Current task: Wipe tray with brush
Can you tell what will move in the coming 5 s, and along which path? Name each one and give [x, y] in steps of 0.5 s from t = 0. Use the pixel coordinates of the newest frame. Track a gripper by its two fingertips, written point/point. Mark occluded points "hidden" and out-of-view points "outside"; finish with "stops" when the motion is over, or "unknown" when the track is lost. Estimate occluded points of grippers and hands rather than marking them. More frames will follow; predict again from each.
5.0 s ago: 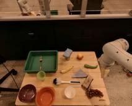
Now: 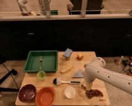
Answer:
robot's right gripper: [87, 88]/[82, 74] [86, 89]/[80, 75] [85, 90]/[78, 76] [84, 91]/[77, 77] [83, 91]/[76, 78] [83, 92]/[76, 79] [83, 91]/[76, 80] [82, 91]/[76, 81] [82, 91]/[75, 78] [80, 90]/[73, 77] [76, 90]/[71, 77]

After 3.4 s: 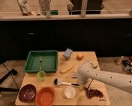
white dish brush with black bristles: [65, 83] [65, 83] [65, 83] [65, 83] [65, 83] [65, 83] [65, 83] [65, 85] [66, 86] [66, 87] [67, 87]
robot's right gripper: [81, 90]/[76, 82] [82, 91]/[75, 79] [80, 90]/[73, 78] [77, 90]/[72, 77] [73, 91]/[68, 77] [72, 91]/[67, 78] [72, 92]/[67, 79] [72, 90]/[67, 80] [71, 86]/[69, 83] [71, 85]/[70, 84] [72, 85]/[71, 84]

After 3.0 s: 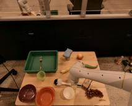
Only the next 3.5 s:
white dish brush with black bristles: [65, 83] [65, 85] [66, 86] [66, 87] [67, 87] [67, 86] [68, 86] [68, 85]
robot's right gripper: [72, 92]/[67, 79] [72, 90]/[67, 80] [71, 86]/[69, 83] [71, 85]/[70, 84] [72, 85]/[71, 84] [73, 84]/[72, 83] [73, 83]/[73, 82] [73, 83]/[73, 82]

